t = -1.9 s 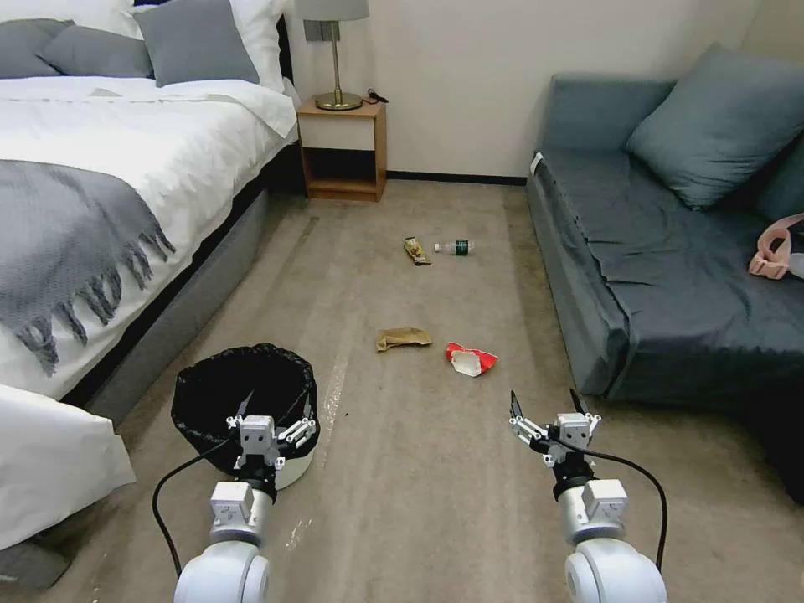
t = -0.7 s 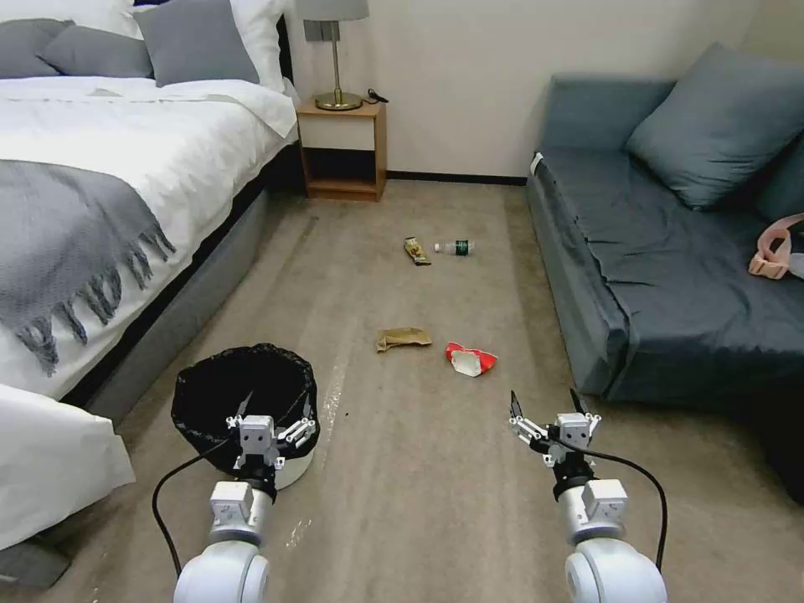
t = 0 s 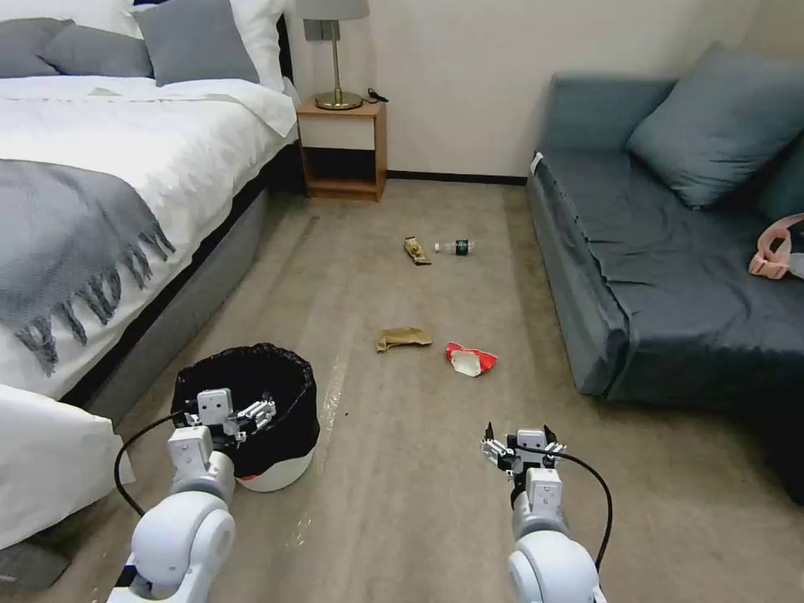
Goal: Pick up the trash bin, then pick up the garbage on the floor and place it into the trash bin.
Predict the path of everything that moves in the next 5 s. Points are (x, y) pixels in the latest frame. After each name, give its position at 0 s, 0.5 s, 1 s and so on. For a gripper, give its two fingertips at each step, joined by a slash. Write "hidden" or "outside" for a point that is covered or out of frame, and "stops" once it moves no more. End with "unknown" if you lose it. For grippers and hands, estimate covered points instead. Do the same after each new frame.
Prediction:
trash bin with black liner: (246, 416) (246, 416) (246, 416) (246, 416) (246, 416) (246, 416) (247, 416) (249, 416) (256, 414) (244, 409) (228, 404)
robot's left gripper: (210, 398)/(267, 391) (206, 398)/(263, 390) (172, 381)/(234, 372) (129, 372)/(190, 359) (139, 388)/(195, 374) (163, 403)/(214, 388) (168, 412)/(217, 394) (187, 409)/(212, 400) (204, 401)/(206, 400) (190, 385)/(193, 384) (160, 364)/(162, 364)
robot's right gripper: (546, 430)/(491, 427) (543, 435)/(488, 431) (550, 428)/(494, 425) (550, 425)/(495, 421) (559, 421)/(505, 416) (563, 419)/(508, 412) (566, 420)/(511, 414) (561, 420)/(506, 414) (560, 421)/(505, 414) (546, 420)/(492, 415) (532, 419)/(480, 414)

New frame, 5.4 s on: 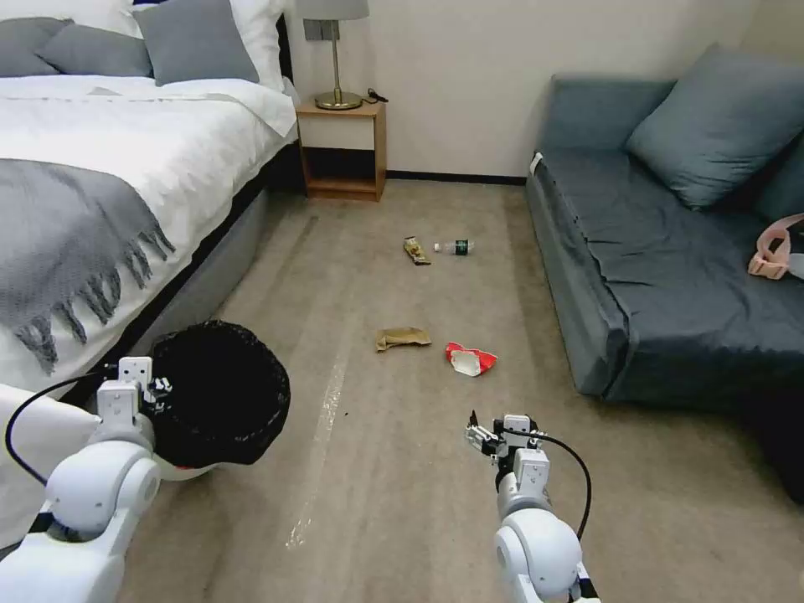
trash bin with black liner: (215, 399) (211, 410) (213, 413) (215, 414) (217, 415) (218, 417) (220, 417) (221, 416) (222, 416) stops
brown paper wrapper: (403, 338) (403, 338) (403, 338) (403, 339) (403, 343) (402, 347) (403, 357) (403, 368) (404, 380) (403, 397) (402, 417)
red and white wrapper: (471, 359) (471, 359) (471, 359) (471, 361) (471, 365) (471, 370) (473, 381) (476, 393) (479, 406) (481, 422) (485, 446)
robot's left gripper: (151, 370)/(154, 370) (146, 383)/(149, 383) (149, 390)/(152, 390) (156, 391)/(159, 391) (156, 393)/(159, 393) (156, 397)/(159, 397) (156, 397)/(159, 397) (159, 396)/(162, 396) stops
robot's right gripper: (527, 420)/(475, 415) (526, 422)/(472, 417) (530, 428)/(476, 422) (537, 427)/(482, 420) (539, 430)/(485, 423) (540, 434)/(486, 426) stops

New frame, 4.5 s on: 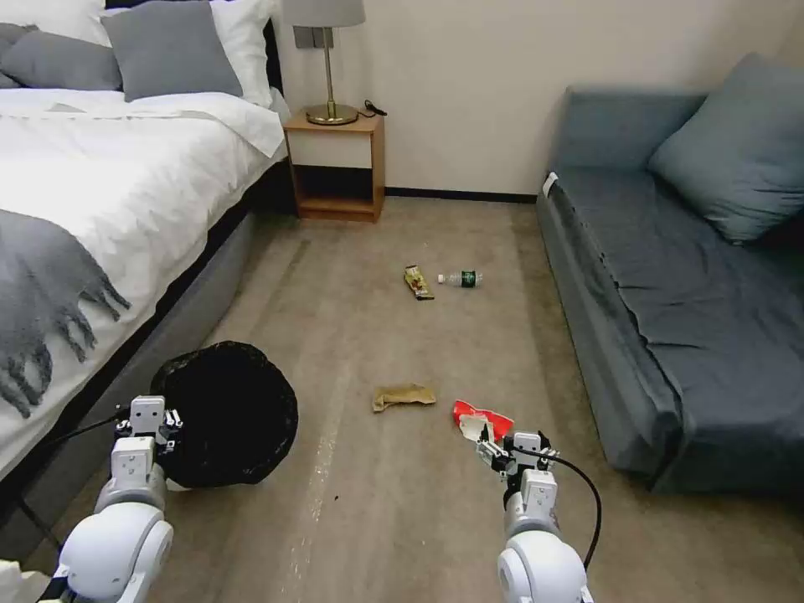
brown paper wrapper: (403, 397) (402, 417) (402, 441) (402, 463) (402, 481) stops
red and white wrapper: (481, 422) (485, 446) (489, 471) (491, 495) (494, 514) (494, 514) (494, 514) hidden hidden hidden hidden
robot's left gripper: (161, 396)/(163, 396) (163, 397)/(166, 397) (165, 398)/(168, 398) (168, 396)/(170, 396) (167, 393)/(170, 393) (162, 392)/(165, 392) (160, 393)/(162, 393) (166, 385)/(169, 385) (171, 383)/(174, 383) (163, 389)/(165, 390) (161, 376)/(164, 376)
robot's right gripper: (540, 436)/(486, 429) (539, 438)/(486, 432) (538, 440)/(485, 434) (535, 437)/(483, 432) (527, 430)/(476, 427) (514, 413)/(465, 415) (504, 393)/(461, 406) (461, 413)/(428, 441) (426, 443)/(393, 476) (430, 442)/(401, 475) (416, 440)/(386, 471)

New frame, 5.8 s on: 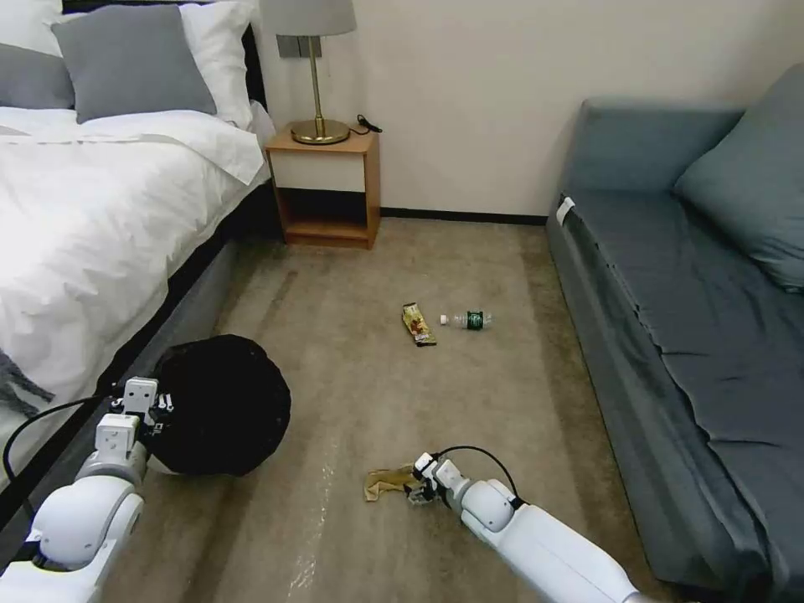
trash bin with black liner: (219, 406) (221, 407) (224, 408) (228, 408) (238, 407) (249, 406) (261, 406) (274, 406) (288, 407) (288, 408) (279, 410)
brown paper wrapper: (402, 481) (412, 473) (423, 465) (424, 450) (389, 410) (354, 369) (330, 352) (322, 372) (315, 392) (294, 414) (265, 438)
robot's left gripper: (159, 380)/(162, 380) (161, 378)/(164, 379) (161, 381)/(164, 382) (167, 387)/(170, 387) (172, 390)/(175, 390) (180, 383)/(183, 384) (197, 382)/(199, 382) (213, 381)/(216, 381) (235, 381)/(237, 382) (233, 381)/(235, 382) (223, 381)/(225, 381)
robot's right gripper: (434, 458)/(407, 489) (419, 471)/(408, 485) (430, 472)/(429, 472) (448, 452)/(448, 452) (442, 373)/(442, 373) (390, 337)/(390, 337) (338, 364)/(338, 364) (319, 390)/(319, 390) (331, 398)/(326, 401) (346, 392)/(319, 411) (364, 378)/(322, 404)

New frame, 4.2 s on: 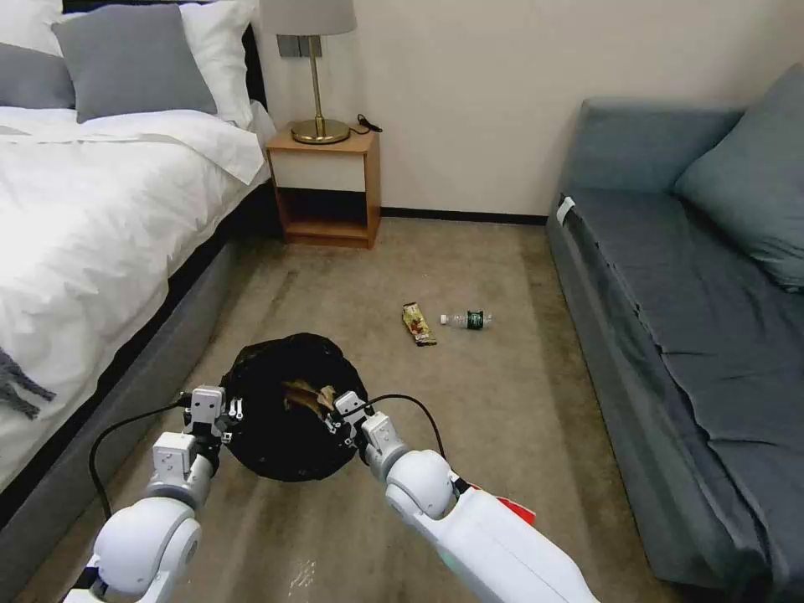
trash bin with black liner: (294, 407) (285, 409) (277, 410) (272, 410) (265, 408) (259, 404) (261, 408) (259, 413) stops
brown paper wrapper: (312, 399) (283, 424) (269, 441) (277, 446) (271, 443) (264, 439) (266, 444) (266, 449) stops
robot's left gripper: (236, 381)/(239, 381) (231, 381)/(233, 381) (219, 383)/(221, 384) (213, 383)/(215, 384) (204, 383)/(207, 384) (197, 379)/(200, 379) (202, 383)/(204, 383) (200, 389)/(202, 389) stops
robot's right gripper: (335, 398)/(323, 407) (351, 389)/(316, 413) (366, 372)/(324, 397) (381, 368)/(338, 393) (425, 369)/(385, 394) (468, 410)/(433, 440) (474, 456)/(444, 491) (494, 491)/(467, 530) (518, 496)/(492, 533) (516, 496)/(494, 525) (502, 514)/(495, 523)

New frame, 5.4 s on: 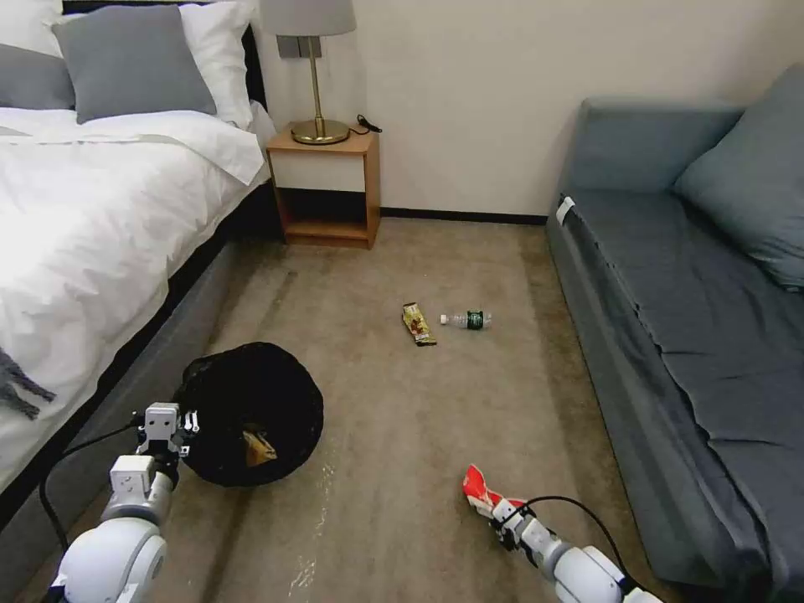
trash bin with black liner: (250, 415) (244, 413) (251, 417) (257, 419) (261, 418) (264, 416) (270, 406) (276, 405) (282, 405) (281, 406) (270, 410)
brown paper wrapper: (259, 447) (254, 445) (261, 449) (266, 449) (269, 448) (271, 446) (280, 438) (285, 437) (290, 436) (288, 436) (278, 441)
red and white wrapper: (492, 497) (475, 455) (457, 389) (416, 355) (373, 339) (328, 335) (310, 353) (310, 374) (310, 396) (304, 411) (289, 418)
robot's left gripper: (189, 392)/(191, 392) (182, 394)/(184, 394) (190, 396)/(193, 396) (199, 398)/(201, 398) (199, 396)/(201, 396) (204, 393)/(207, 393) (215, 385)/(217, 385) (238, 376)/(240, 376) (235, 378)/(237, 378) (224, 383)/(226, 383) (211, 388)/(213, 388)
robot's right gripper: (494, 507)/(494, 507) (474, 464)/(474, 464) (454, 399)/(454, 399) (412, 359)/(412, 359) (358, 345)/(358, 345) (325, 354)/(325, 354) (308, 374)/(308, 374) (312, 395)/(312, 395) (335, 395)/(316, 402) (344, 386)/(297, 401) (364, 354)/(314, 365)

